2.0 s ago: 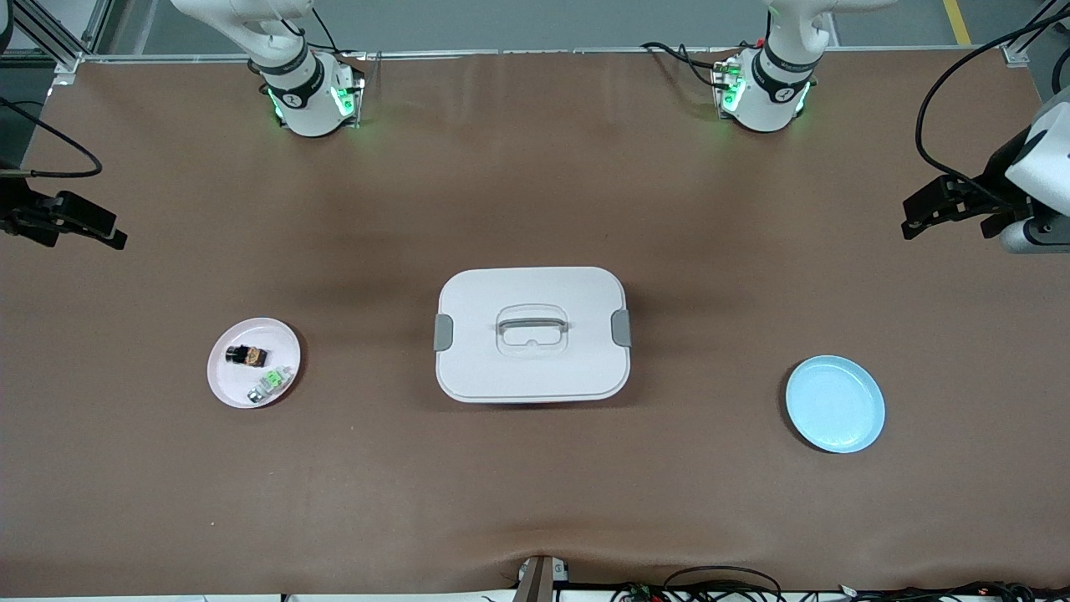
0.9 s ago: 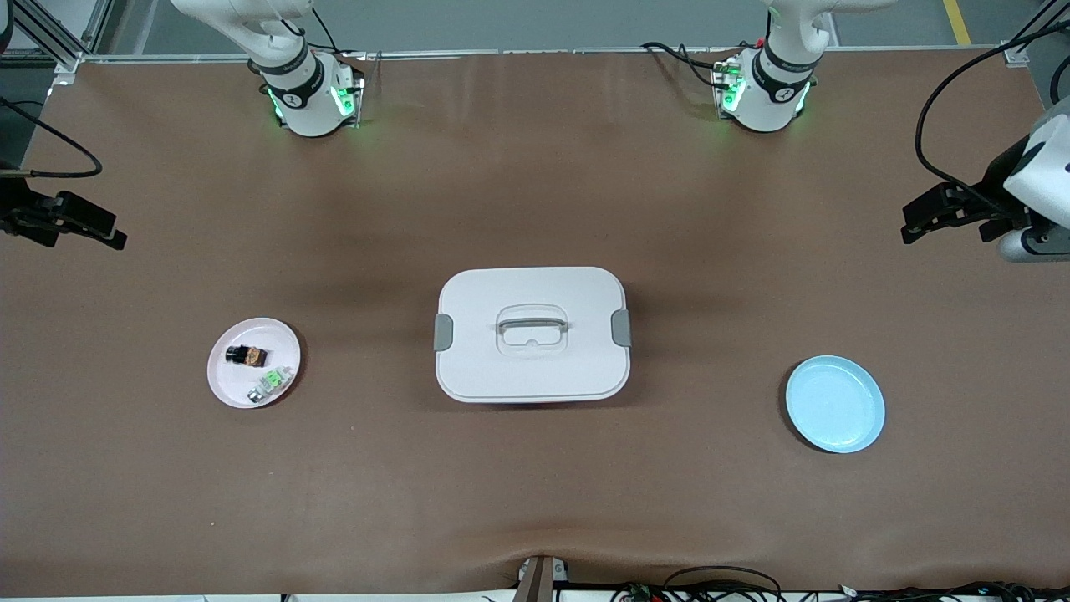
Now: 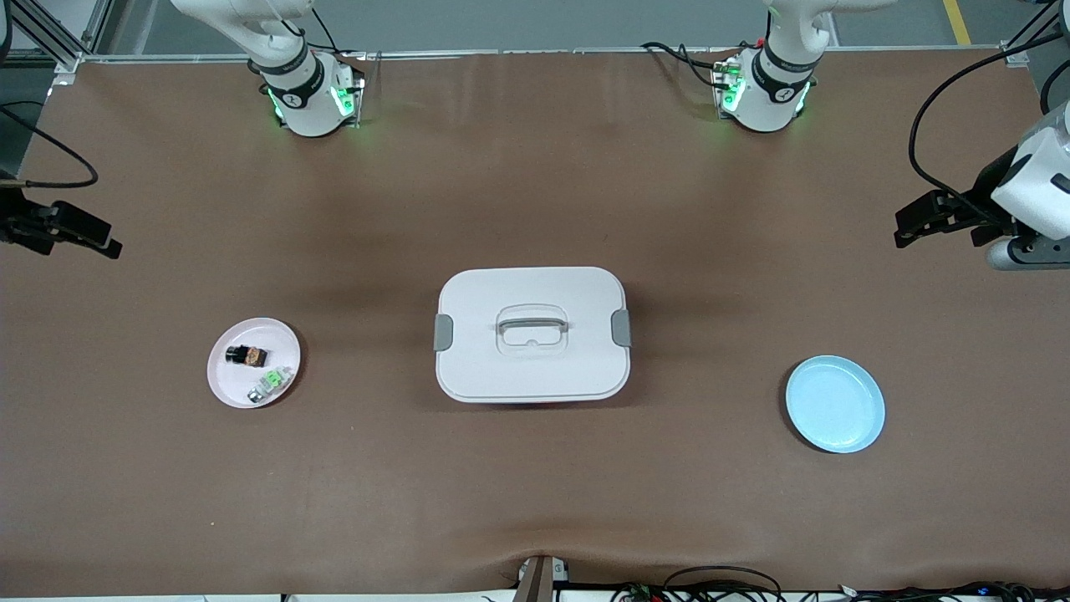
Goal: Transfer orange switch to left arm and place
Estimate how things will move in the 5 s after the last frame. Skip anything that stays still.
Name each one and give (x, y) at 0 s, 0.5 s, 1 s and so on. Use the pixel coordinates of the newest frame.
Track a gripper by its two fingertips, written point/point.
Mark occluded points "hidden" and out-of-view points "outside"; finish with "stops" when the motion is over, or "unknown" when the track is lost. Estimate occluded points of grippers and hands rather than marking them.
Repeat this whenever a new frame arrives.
robot's left gripper: (899, 242)/(970, 241) (899, 243)/(969, 242) (898, 244)/(968, 243) (893, 249)/(962, 248) (890, 251)/(959, 250) (885, 260)/(952, 259) stops
robot's right gripper: (54, 250)/(117, 253) (76, 283)/(134, 289) (104, 326)/(159, 332) (157, 351)/(204, 357) (192, 354)/(235, 361) (206, 349)/(248, 356) (213, 352)/(254, 358) (217, 353)/(258, 359) (221, 353)/(261, 359) (231, 355)/(262, 358) (243, 342)/(271, 348)

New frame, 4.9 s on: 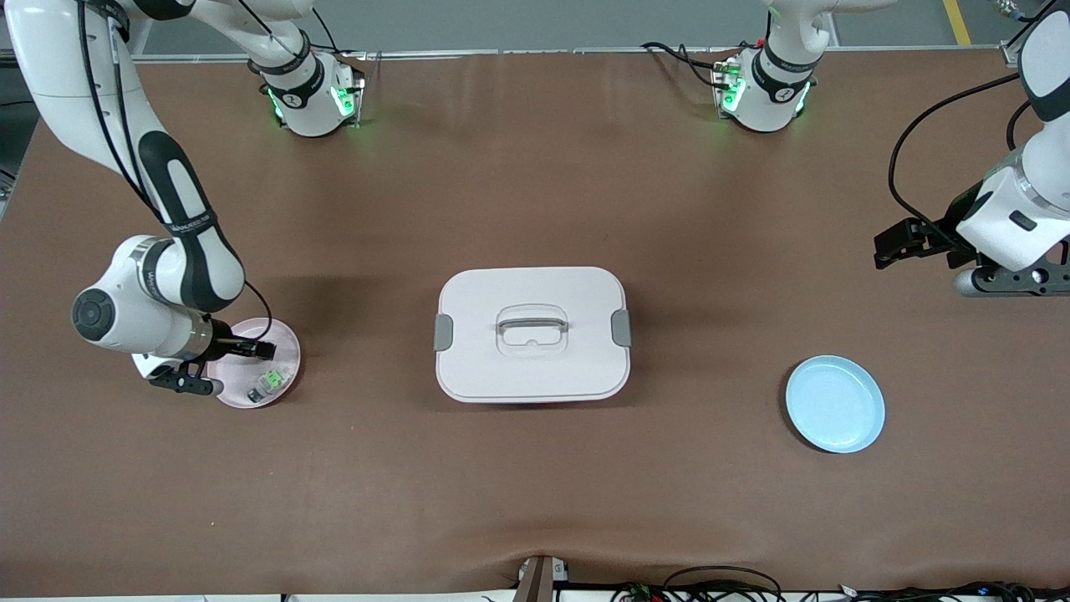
orange and black switch: (249, 351) (260, 332) (290, 314) (378, 303) (459, 310) (543, 307) (596, 300) (614, 287) (620, 281) (647, 288) (730, 310)
robot's left gripper: (879, 263)/(946, 263) (878, 263)/(944, 263) (855, 262)/(922, 263) (796, 261)/(857, 262) (717, 286)/(772, 294) (644, 295)/(697, 302) (613, 285)/(662, 293) (599, 284)/(637, 291) (603, 285)/(622, 289) (630, 288)/(650, 290) (726, 315)/(746, 314)
robot's right gripper: (241, 346)/(269, 351) (236, 323)/(263, 338) (277, 298)/(296, 328) (376, 274)/(388, 315) (452, 284)/(459, 330) (546, 282)/(549, 328) (602, 269)/(606, 314) (618, 258)/(621, 304) (621, 257)/(624, 303) (620, 252)/(623, 315) (570, 254)/(591, 308)

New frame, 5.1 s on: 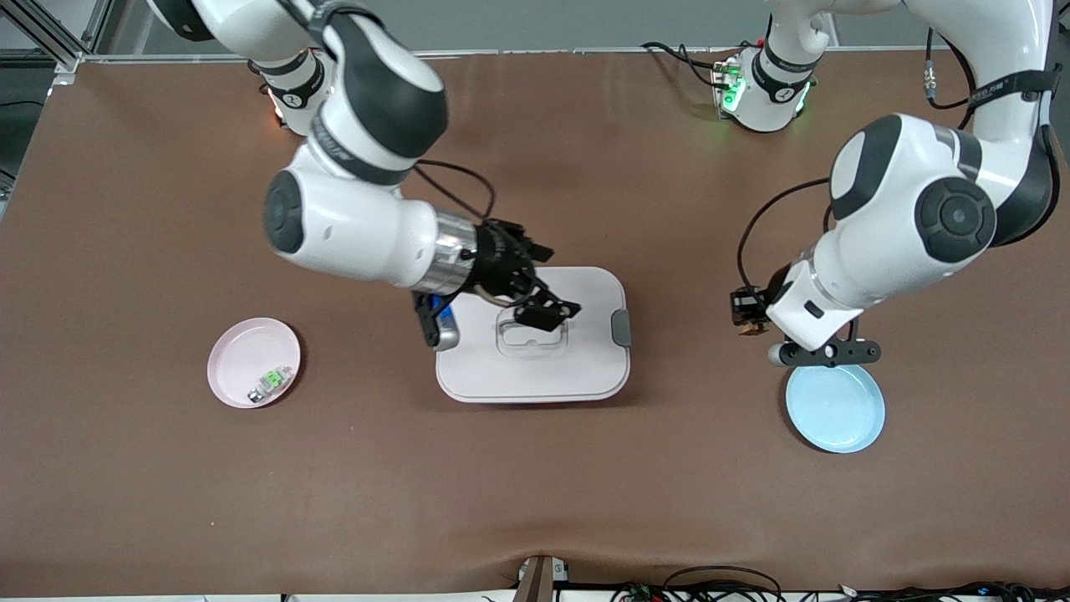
orange and black switch: (747, 314) (798, 347) (824, 376) (836, 388) (840, 391) stops
robot's left gripper: (739, 319)/(759, 319) (794, 347)/(814, 349) (817, 382)/(837, 385) (832, 397)/(850, 400) (829, 394)/(847, 396) (828, 398)/(871, 403) (861, 394)/(919, 399) (909, 377)/(977, 379) (940, 316)/(1012, 311) (926, 252)/(1000, 250) (898, 207)/(971, 207)
robot's right gripper: (548, 258)/(574, 308) (420, 267)/(476, 279) (279, 313)/(342, 304) (170, 295)/(241, 289) (89, 293)/(161, 292) (66, 277)/(138, 282) (64, 253)/(137, 256) (67, 248)/(139, 253) (41, 253)/(109, 260) (40, 257)/(107, 265) (52, 246)/(117, 253)

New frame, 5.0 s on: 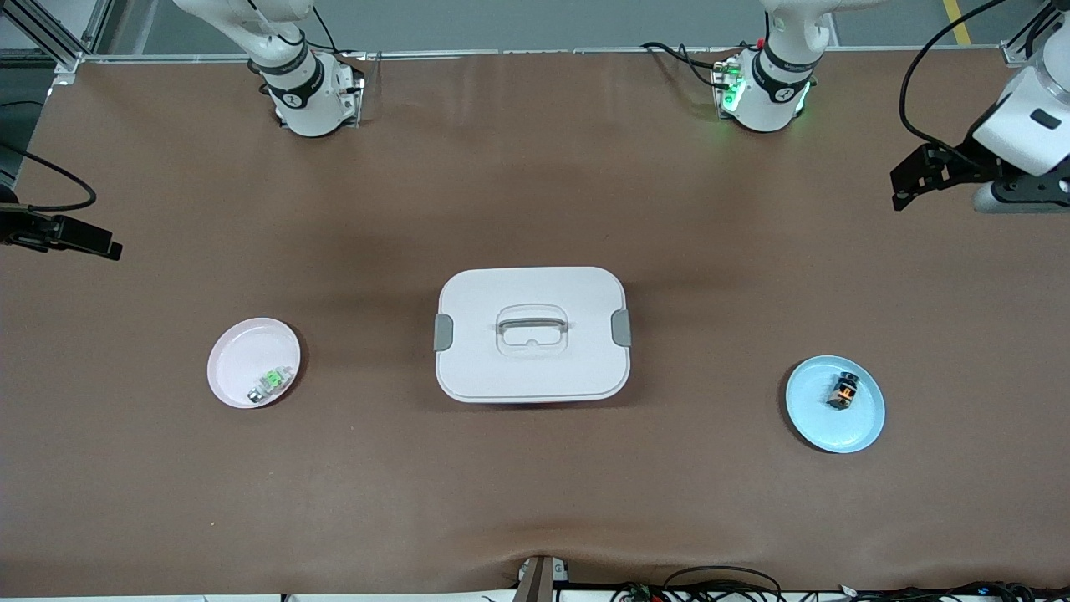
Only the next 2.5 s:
robot's right gripper: (52, 245)/(118, 253) (62, 240)/(127, 248) (67, 237)/(131, 244) (71, 236)/(135, 243) stops

